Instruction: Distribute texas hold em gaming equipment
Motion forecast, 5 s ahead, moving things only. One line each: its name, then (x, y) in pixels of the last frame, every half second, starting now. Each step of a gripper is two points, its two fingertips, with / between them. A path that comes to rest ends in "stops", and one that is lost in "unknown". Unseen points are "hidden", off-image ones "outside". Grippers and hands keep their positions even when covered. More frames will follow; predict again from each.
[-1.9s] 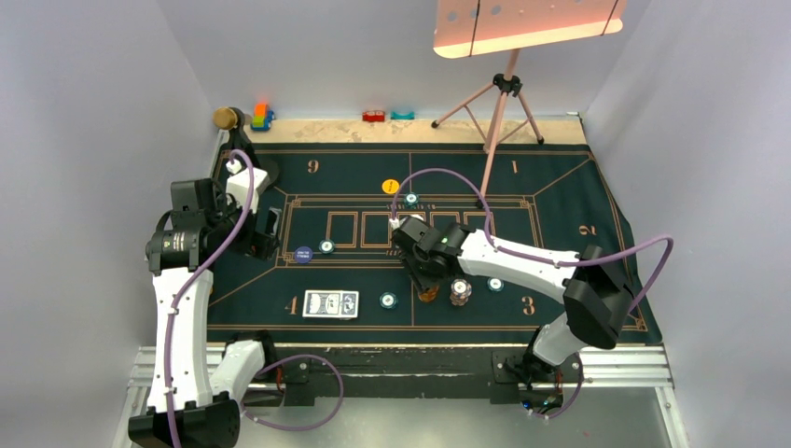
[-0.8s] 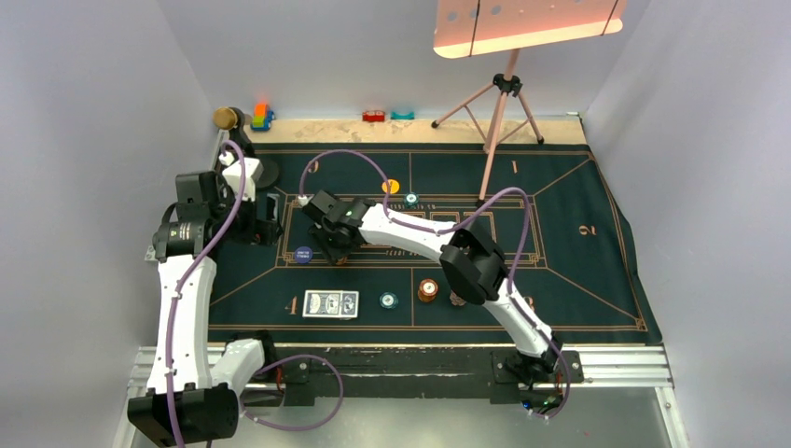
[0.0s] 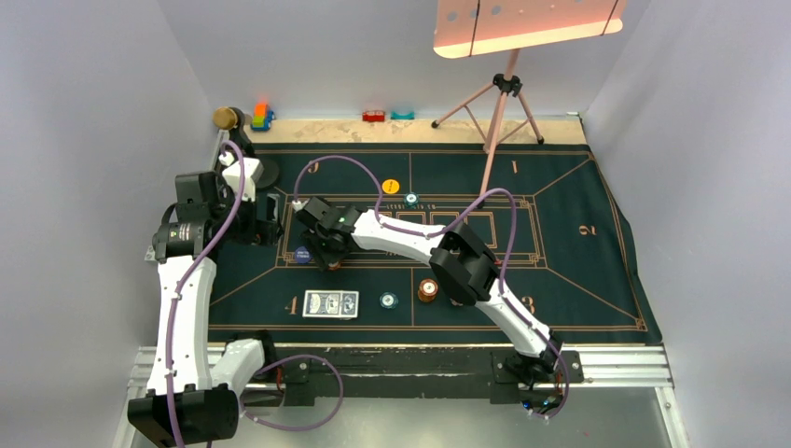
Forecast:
orange poker chip stack: (428, 290) (428, 290) (428, 290) (428, 290) (428, 290) (428, 290) (428, 289) (430, 238) (433, 202) stops
right gripper: (323, 269)/(345, 256) (321, 250)/(347, 241) (379, 278)/(406, 267) (408, 291)/(437, 280) (413, 294)/(438, 283) (417, 294)/(437, 285) (419, 291)/(436, 284) (422, 239)/(439, 236) (424, 203)/(442, 200) (424, 195)/(443, 193) (419, 195)/(448, 191)

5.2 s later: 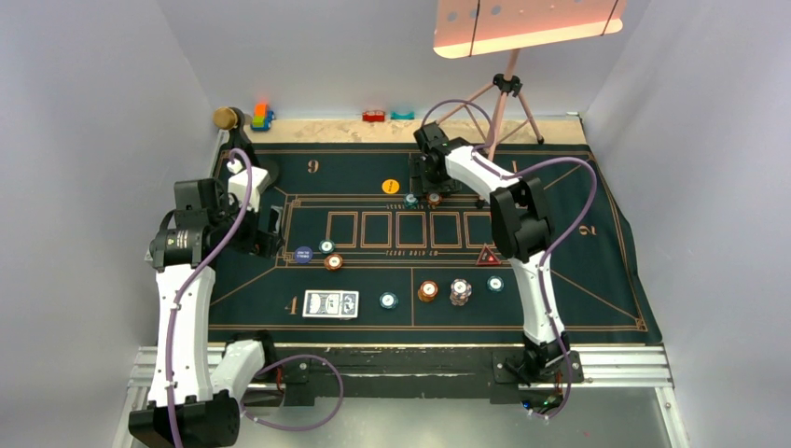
orange poker chip stack: (428, 292) (428, 292) (428, 292) (428, 292) (428, 292) (429, 283) (434, 261) (506, 244) (514, 262) (515, 268) (517, 271)
right gripper: (417, 194)/(450, 191) (410, 239)/(441, 232) (406, 277)/(436, 267) (410, 293)/(439, 282) (415, 298)/(439, 287) (420, 286)/(438, 279) (425, 264)/(443, 258) (497, 241)/(514, 245) (506, 257)/(523, 264) (507, 262)/(525, 270) (505, 248)/(536, 263)

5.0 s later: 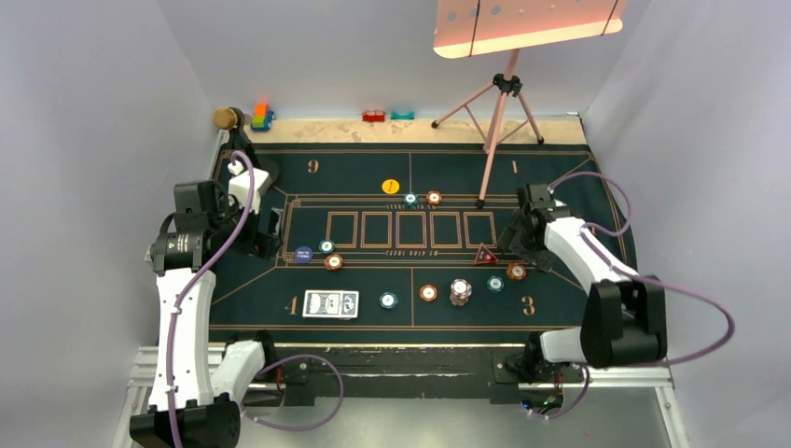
pink and white poker chip stack: (460, 290) (460, 290) (460, 290) (460, 290) (460, 290) (460, 289) (460, 288) hidden hidden (350, 248) (350, 248)
right gripper: (504, 251)/(535, 266) (485, 256)/(517, 264) (460, 277)/(493, 276) (443, 292)/(476, 286) (447, 295)/(472, 289) (450, 294)/(468, 289) (450, 290)/(468, 286) (425, 259)/(444, 256) (352, 240)/(368, 235) (342, 250)/(358, 245) (341, 250)/(359, 245)

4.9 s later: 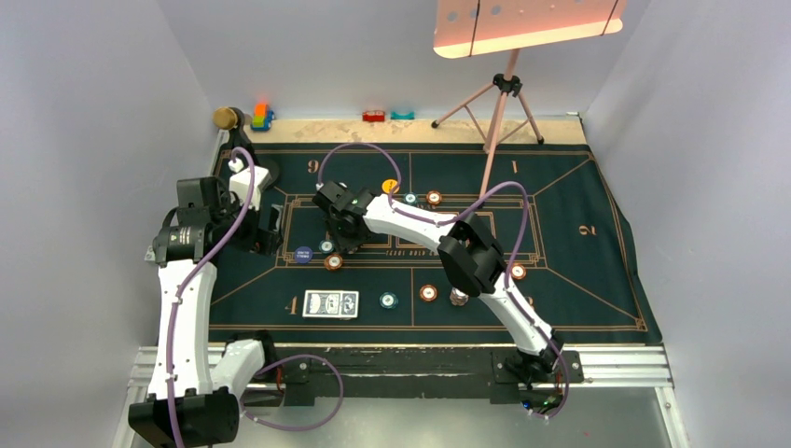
pink and white poker chip stack: (460, 293) (460, 293) (460, 293) (460, 293) (460, 293) (460, 293) (460, 293) (462, 277) (444, 226) (434, 212) (429, 214)
right gripper: (342, 250)/(358, 245) (339, 251)/(362, 244) (336, 245)/(367, 236) (387, 264)/(419, 257) (440, 283)/(472, 278) (444, 293)/(473, 287) (449, 295)/(470, 291) (452, 277)/(470, 274) (435, 226)/(453, 224) (425, 212)/(443, 209) (421, 214)/(439, 211)

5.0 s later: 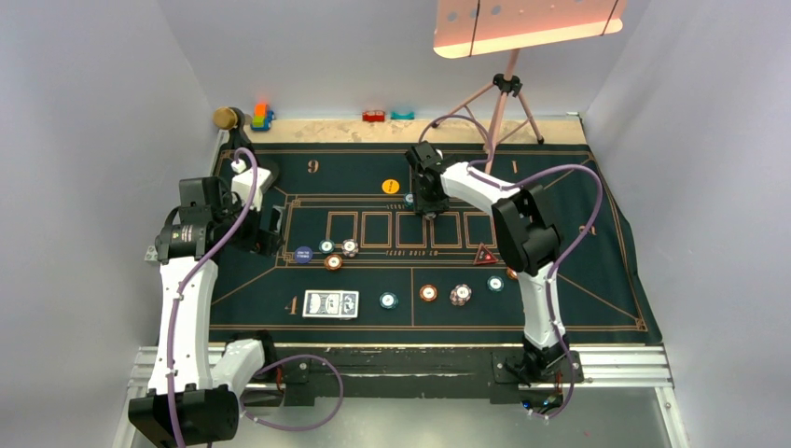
pink and white poker chip stack: (460, 295) (460, 295) (460, 295) (460, 295) (460, 295) (460, 295) (459, 292) (481, 265) (504, 249) stops
left gripper: (272, 254)/(278, 208) (272, 254)/(278, 208) (272, 254)/(278, 208) (272, 255)/(278, 209) (272, 255)/(278, 209) (272, 255)/(278, 209) (272, 255)/(278, 209) (272, 255)/(278, 209) (272, 257)/(279, 211) (273, 262)/(282, 218) (281, 282)/(291, 240)
right gripper: (420, 214)/(439, 212) (417, 215)/(445, 213) (426, 235)/(457, 232) (437, 271)/(468, 269) (445, 295)/(474, 292) (449, 295)/(470, 293) (450, 290)/(468, 289) (472, 262)/(490, 264) (495, 245)/(513, 249) (498, 241)/(522, 247) (487, 230)/(512, 238)

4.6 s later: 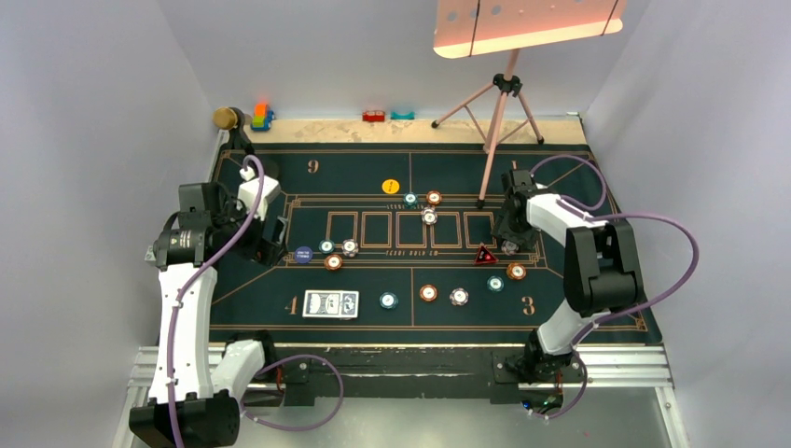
deck of playing cards: (331, 303) (331, 303) (331, 303) (331, 303) (331, 303) (331, 303) (334, 297) (343, 279) (348, 267) (350, 259) (351, 257)
left gripper: (273, 264)/(283, 220) (284, 289)/(293, 247) (294, 315)/(304, 274) (317, 315)/(320, 279) (327, 320)/(329, 284) (331, 323)/(333, 286) (335, 316)/(336, 283) (343, 297)/(342, 265) (349, 283)/(346, 251) (354, 273)/(349, 242) (355, 272)/(350, 241)
right gripper: (497, 240)/(523, 248) (483, 226)/(507, 234) (470, 212)/(492, 220) (464, 209)/(487, 216) (462, 204)/(483, 210) (461, 204)/(482, 210) (453, 209)/(473, 215) (430, 222)/(447, 230) (407, 235)/(418, 245) (385, 247)/(387, 260) (374, 244)/(376, 254)

